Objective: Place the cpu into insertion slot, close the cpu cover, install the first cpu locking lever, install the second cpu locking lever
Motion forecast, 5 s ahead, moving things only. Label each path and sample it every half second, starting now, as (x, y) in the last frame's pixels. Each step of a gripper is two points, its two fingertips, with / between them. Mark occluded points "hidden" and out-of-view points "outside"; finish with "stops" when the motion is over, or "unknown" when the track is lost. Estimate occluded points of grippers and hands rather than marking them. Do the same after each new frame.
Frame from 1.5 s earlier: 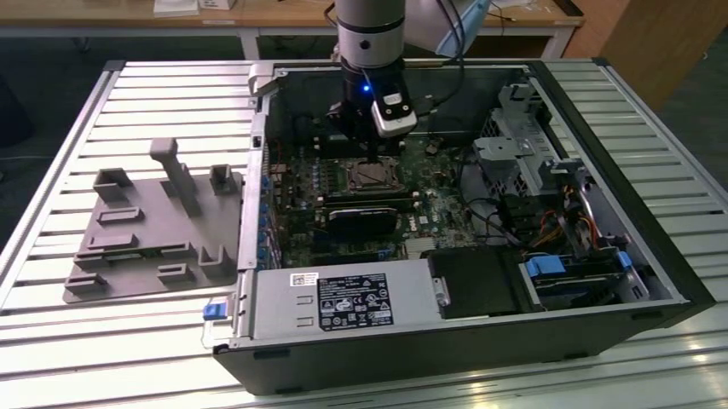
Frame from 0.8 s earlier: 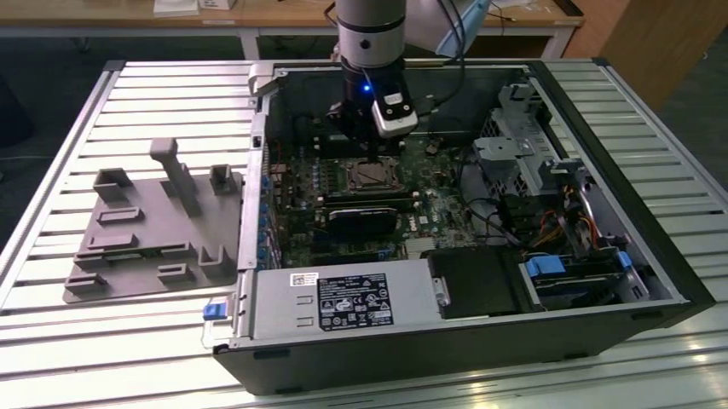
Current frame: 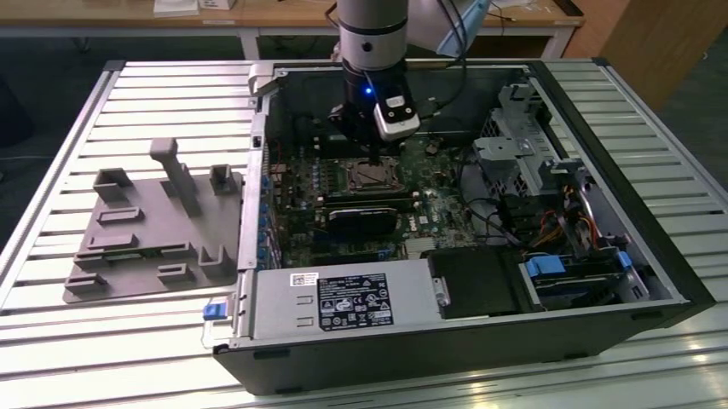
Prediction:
gripper: (375, 165)/(375, 165) (376, 167)/(376, 167) (377, 169)/(377, 169) (378, 172)/(378, 172) (379, 175)/(379, 174) (380, 178)/(380, 178) (380, 180)/(380, 180) (379, 181)/(379, 181) stops

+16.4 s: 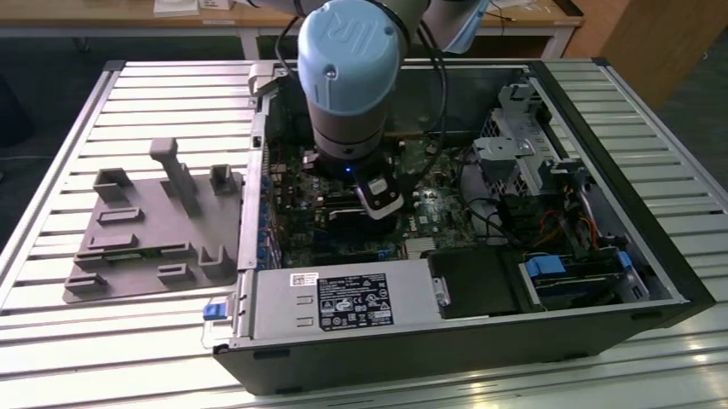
gripper: (349, 186)/(349, 186) (350, 181)/(350, 181) (350, 175)/(350, 175) (350, 169)/(350, 169) (352, 166)/(351, 166) (355, 170)/(355, 170) (364, 171)/(364, 171) (371, 172)/(370, 172) (371, 174)/(371, 174) (371, 179)/(370, 179) (368, 182)/(367, 182)

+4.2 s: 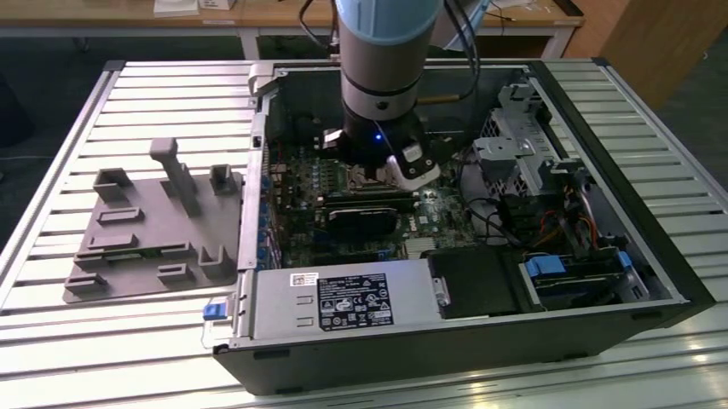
gripper: (371, 176)/(371, 176) (370, 180)/(370, 180) (366, 183)/(365, 183) (363, 186)/(363, 186) (362, 187)/(361, 187) (360, 187)/(360, 187) (360, 189)/(360, 189) (359, 190)/(359, 190) (357, 192)/(356, 192) (353, 193)/(353, 193) (351, 193)/(351, 193)

